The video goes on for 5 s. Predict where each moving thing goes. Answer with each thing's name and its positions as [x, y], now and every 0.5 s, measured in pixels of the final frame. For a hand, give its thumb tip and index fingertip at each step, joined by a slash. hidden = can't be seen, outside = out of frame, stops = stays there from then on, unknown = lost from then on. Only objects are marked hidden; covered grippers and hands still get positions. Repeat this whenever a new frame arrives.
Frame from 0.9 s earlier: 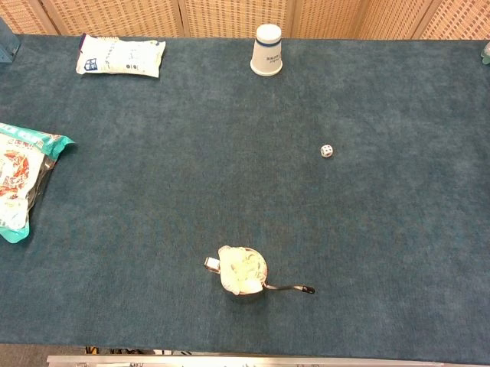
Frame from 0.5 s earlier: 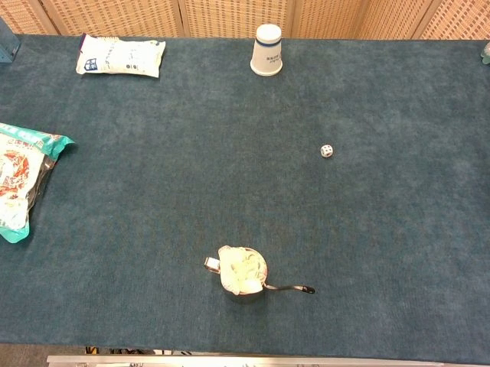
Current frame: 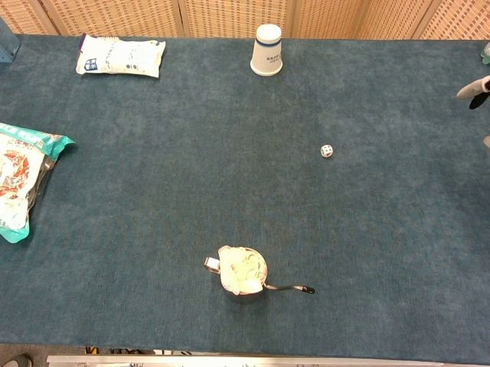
small white die: [327, 151] [327, 151] [327, 151] [327, 151] [327, 151] [327, 151] [327, 151] [327, 151] [331, 151] [338, 144] [339, 144]
five-fingered robot hand: [485, 141]/[458, 96] [416, 97]/[392, 85] [360, 84]/[348, 97] [335, 105]/[332, 124] [334, 121]/[333, 138] [328, 130]/[329, 146] [319, 136]/[321, 151] [317, 136]/[320, 152] [323, 137]/[328, 154] [343, 127]/[346, 143] [353, 129]/[355, 146]

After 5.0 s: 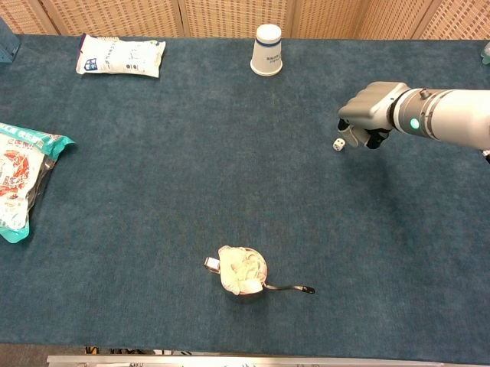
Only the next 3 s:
small white die: [339, 144] [339, 144] [338, 144] [332, 144] [324, 139] stops
five-fingered robot hand: [353, 129]/[355, 146] [356, 131]/[359, 147] [351, 135]/[355, 151] [344, 135]/[348, 151] [335, 129]/[336, 144] [334, 121]/[331, 135] [354, 107]/[345, 119]

